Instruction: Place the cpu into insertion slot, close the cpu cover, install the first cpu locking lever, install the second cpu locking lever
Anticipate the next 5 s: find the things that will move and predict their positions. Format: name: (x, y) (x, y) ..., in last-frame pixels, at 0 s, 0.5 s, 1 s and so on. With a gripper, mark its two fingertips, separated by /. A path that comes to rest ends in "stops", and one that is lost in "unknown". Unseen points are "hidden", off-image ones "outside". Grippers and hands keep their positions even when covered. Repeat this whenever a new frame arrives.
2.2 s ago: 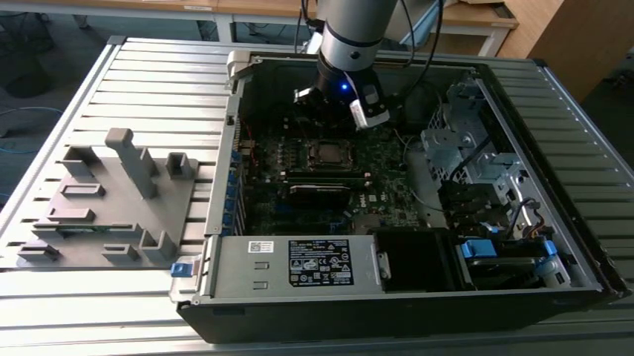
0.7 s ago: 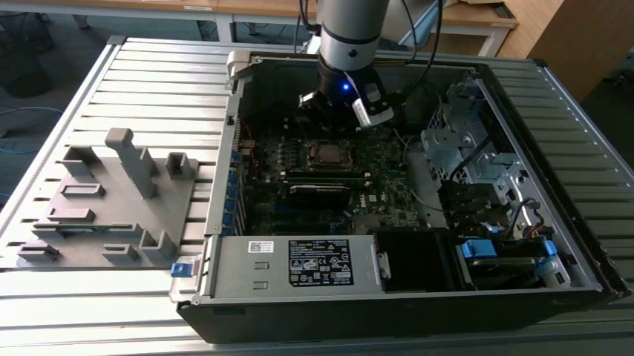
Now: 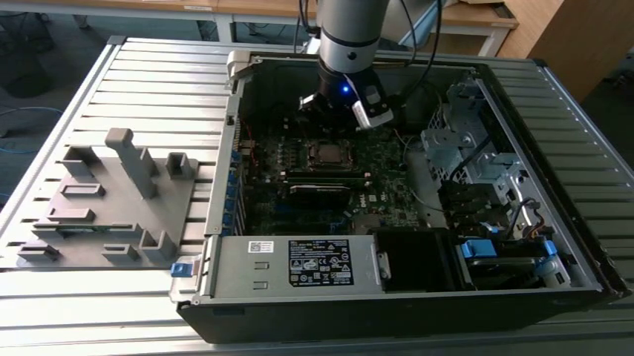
gripper: (334, 139)/(334, 139) (334, 140)/(334, 140) (333, 141)/(333, 141) (331, 142)/(331, 142) (329, 142)/(329, 142) (327, 143)/(327, 143) (325, 145)/(325, 145) stops

